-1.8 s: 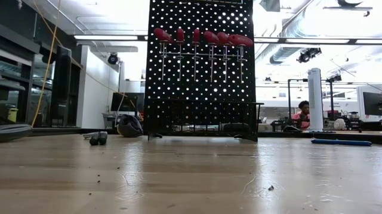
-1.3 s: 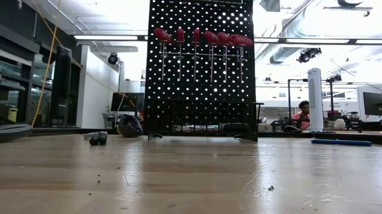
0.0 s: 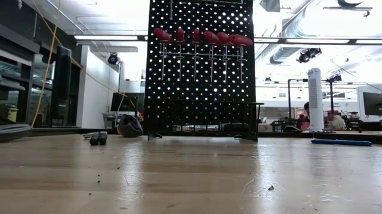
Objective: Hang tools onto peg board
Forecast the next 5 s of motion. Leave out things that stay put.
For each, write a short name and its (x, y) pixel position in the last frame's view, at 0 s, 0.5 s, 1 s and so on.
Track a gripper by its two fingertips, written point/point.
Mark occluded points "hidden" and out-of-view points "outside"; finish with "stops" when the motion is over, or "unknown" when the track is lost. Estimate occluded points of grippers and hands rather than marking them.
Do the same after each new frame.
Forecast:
dark-handled screwdriver: (12, 133) (12, 133) (12, 133) (13, 134) (15, 135) hidden hidden hidden hidden (184, 4) (183, 4)
left gripper: outside (35, 39)/(72, 49) (22, 95)/(61, 101) (15, 114)/(53, 118) (9, 133)/(45, 134) outside outside outside outside outside outside

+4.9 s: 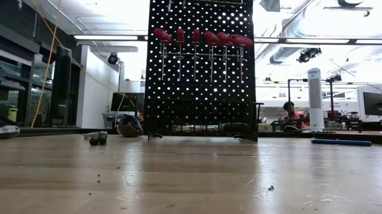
gray-handled screwdriver: (8, 132) (8, 132) (8, 132) (8, 132) (8, 132) (9, 132) (12, 133) (21, 134) (49, 137) (55, 129) hidden
black-handled pliers: (97, 138) (97, 138) (97, 138) (97, 138) (97, 138) (97, 138) (97, 138) (98, 138) (103, 138) stops
left gripper: outside outside outside outside (0, 99)/(10, 103) (2, 139)/(27, 130) (5, 139)/(35, 135) (16, 140)/(49, 140) (59, 144)/(82, 144) (56, 141)/(73, 140) outside

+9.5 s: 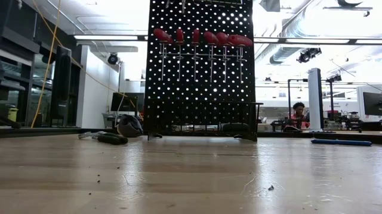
black-handled screwdriver: (168, 3) (168, 3) (168, 3) hidden hidden hidden hidden hidden hidden (315, 143) (315, 143)
dark-handled screwdriver: (183, 5) (183, 5) (183, 4) hidden hidden hidden (200, 2) (201, 8) stops

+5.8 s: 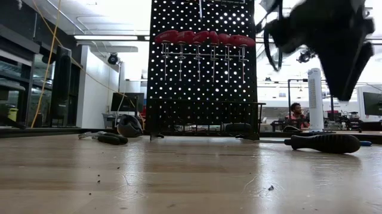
black-handled screwdriver: (315, 143) (315, 143) (325, 143) hidden hidden hidden hidden hidden hidden hidden hidden
right gripper: (345, 100)/(335, 97) (338, 149)/(332, 143) (353, 154)/(346, 148) outside outside outside outside outside outside outside outside

